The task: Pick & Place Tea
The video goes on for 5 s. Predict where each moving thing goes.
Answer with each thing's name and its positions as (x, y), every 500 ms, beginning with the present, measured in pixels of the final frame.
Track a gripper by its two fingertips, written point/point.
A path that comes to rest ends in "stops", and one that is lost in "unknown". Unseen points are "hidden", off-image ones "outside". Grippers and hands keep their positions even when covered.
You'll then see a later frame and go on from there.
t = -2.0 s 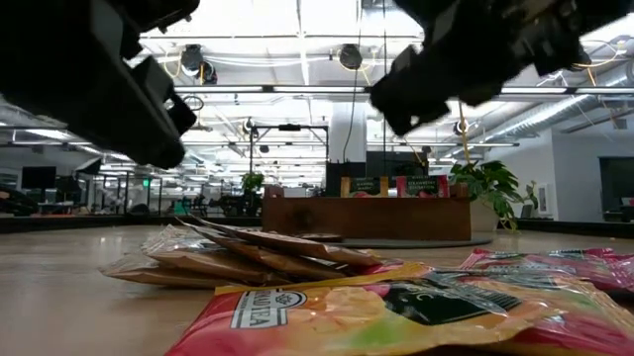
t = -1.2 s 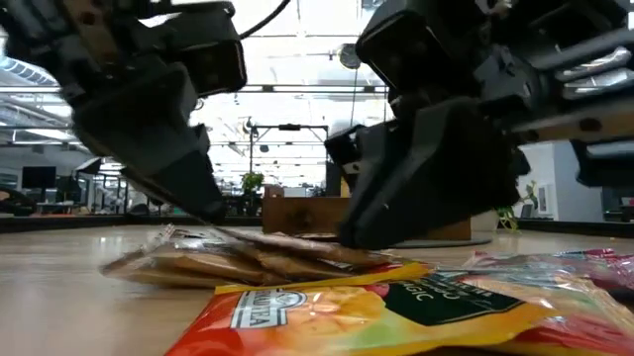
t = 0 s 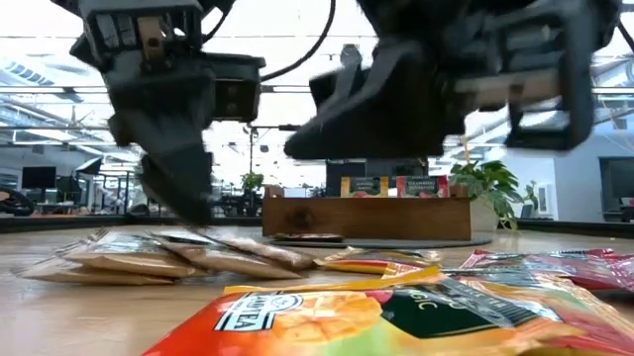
beige tea packet: (258, 251) (248, 249) (232, 246) (227, 236) (230, 187) (232, 122) (264, 139) (269, 134) (276, 131) (326, 49) (334, 36)
beige tea packet: (224, 258) (220, 258) (204, 257) (192, 257) (164, 250) stops
beige tea packet: (133, 255) (131, 255) (102, 253) (91, 253) (94, 256) stops
beige tea packet: (92, 268) (92, 268) (65, 267) (53, 268) stops
robot's left gripper: (205, 237)/(201, 206) (192, 246)/(195, 217) (208, 258)/(214, 231) (231, 250)/(232, 241) (222, 156)/(222, 156) (236, 78)/(236, 78) (264, 111)/(264, 111) (270, 105)/(270, 105) (254, 77)/(250, 72) (268, 15)/outside (310, 35)/(311, 5)
robot's right gripper: (274, 160)/(273, 160) (276, 265)/(276, 265) (262, 284)/(262, 284) (262, 283)/(262, 283) (248, 129)/(246, 131) (266, 78)/(266, 98) (267, 104)/(271, 119) (274, 127)/(275, 129) (281, 125)/(281, 125) (354, 38)/(354, 38) (347, 36)/(347, 36)

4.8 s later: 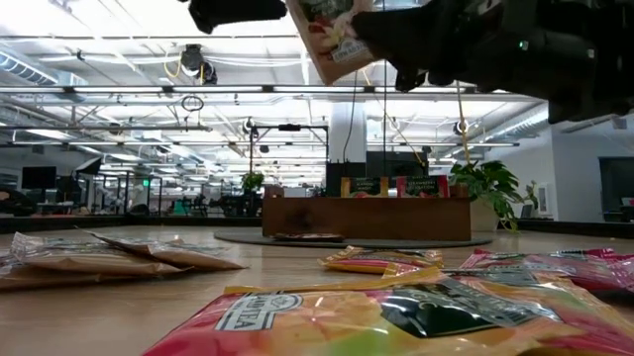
beige tea packet: (335, 32) (334, 42) (338, 49) (320, 88) (312, 99) (308, 102) (305, 109) (305, 128) (304, 148) (305, 180) (307, 194)
robot's left gripper: (292, 10)/outside (313, 44)/(316, 19) (314, 25)/(314, 24) (294, 72)/(294, 71) (286, 80)/(286, 80) (285, 81)/(285, 81) (273, 70)/(270, 64) (206, 42)/(195, 33) (193, 47)/(182, 40) stops
robot's right gripper: (349, 32)/(349, 32) (345, 44)/(345, 44) (344, 48)/(344, 48) (353, 73)/(349, 82) (315, 59)/(314, 74) (305, 68)/(303, 72) (304, 85)/(304, 85) (319, 92)/(319, 92) (310, 131)/(310, 131) (310, 168)/(310, 168) (310, 176)/(312, 177)

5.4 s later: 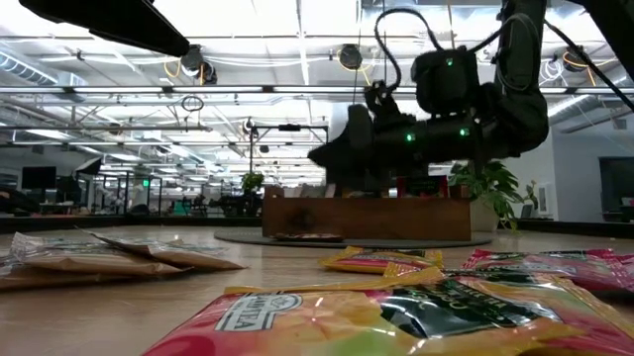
robot's left gripper: (191, 50)/(180, 43) (200, 89)/(197, 89) (231, 165)/(236, 167) (244, 205)/(251, 208) (257, 229)/(262, 231) (298, 164)/(300, 162) (320, 194)/(323, 197) (322, 198)/(326, 203) (327, 163)/(330, 167) (313, 117)/(307, 114) (341, 130)/(333, 118)
robot's right gripper: (308, 160)/(314, 165) (349, 126)/(350, 129) (430, 178)/(430, 178) (449, 221)/(449, 221) (445, 216)/(445, 216) (432, 187)/(432, 187) (435, 180)/(435, 180) (437, 185)/(437, 185) (437, 183)/(437, 183) (460, 145)/(460, 145) (477, 154)/(477, 154)

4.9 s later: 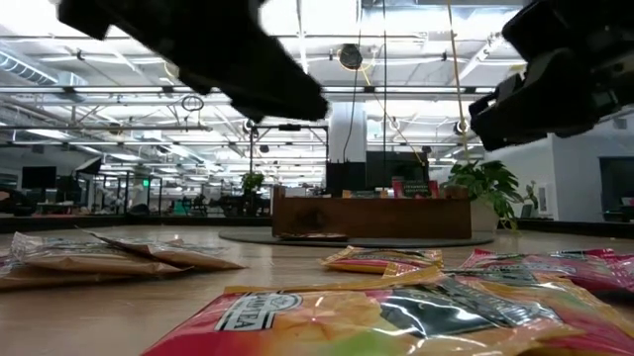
red strawberry tea packet: (543, 263) (543, 263) (543, 263) (543, 263) (543, 263) (544, 263) (547, 263) (557, 261) (551, 251) (521, 203) (490, 155)
robot's left gripper: (330, 114)/(322, 101) (469, 121)/(476, 102) (541, 232)/(567, 233) (497, 247)/(516, 251) (516, 247)/(536, 250) (508, 264)/(526, 271) (510, 271)/(528, 278) (520, 270)/(540, 277) (524, 267)/(543, 274) (440, 171)/(445, 172) (233, 127)/(220, 130)
robot's right gripper: (471, 136)/(470, 136) (500, 188)/(500, 188) (574, 146)/(573, 147) (563, 181)/(560, 186) (554, 218)/(550, 233) (582, 233)/(574, 255) (583, 259)/(577, 278) (572, 268)/(567, 279) (576, 274)/(576, 274) (546, 242)/(546, 242) (507, 130)/(507, 130)

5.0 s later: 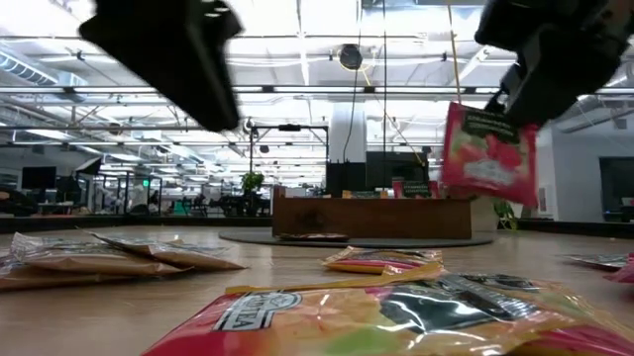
red strawberry tea packet: (490, 155) (439, 122) (422, 150) (423, 183) (421, 197) (421, 198) (422, 205) stops
orange peach tea packet: (380, 261) (380, 261) (380, 261) (380, 261) (380, 261) (380, 261) (380, 261) (380, 261) (380, 261) (380, 261) (393, 258)
robot's left gripper: (233, 127)/(220, 130) (220, 122)/(215, 116) (230, 145)/(227, 141) (230, 146)/(226, 142) (228, 147)/(225, 143) (228, 147)/(225, 143) (227, 149)/(224, 145) (228, 131)/(224, 121) (295, 136)/(294, 135) (355, 242)/(355, 243) (338, 260)/(338, 260)
robot's right gripper: (507, 130)/(507, 130) (453, 102)/(453, 102) (433, 136)/(433, 136) (428, 177)/(428, 177) (421, 180)/(421, 179) (423, 180)/(424, 180) (422, 178)/(422, 178) (411, 161)/(410, 161) (430, 136)/(429, 137) (415, 199)/(412, 211) (418, 253)/(417, 269)

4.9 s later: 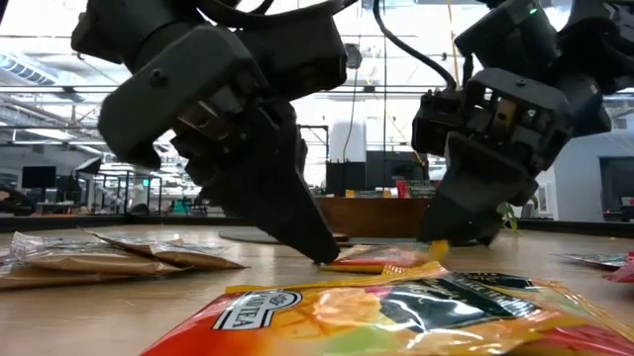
orange peach tea packet: (384, 259) (422, 251) (442, 242) (448, 233) (428, 174) (388, 108) (369, 128) (374, 175) (372, 190) (368, 197) (367, 202)
robot's left gripper: (337, 260)/(337, 261) (361, 293)/(361, 294) (367, 294)/(367, 295) (376, 276)/(376, 276) (292, 137)/(283, 133) (239, 117)/(238, 117) (205, 101)/(200, 98) (210, 116)/(205, 114) (212, 133)/(209, 132) (212, 138)/(209, 138) (206, 148)/(203, 148)
robot's right gripper: (418, 253)/(417, 268) (433, 256)/(430, 273) (468, 265)/(463, 284) (457, 256)/(456, 257) (449, 155)/(449, 155) (397, 83)/(397, 83) (384, 140)/(384, 140) (381, 171)/(381, 171) (381, 196)/(381, 196) (369, 203)/(369, 202) (370, 196)/(370, 196)

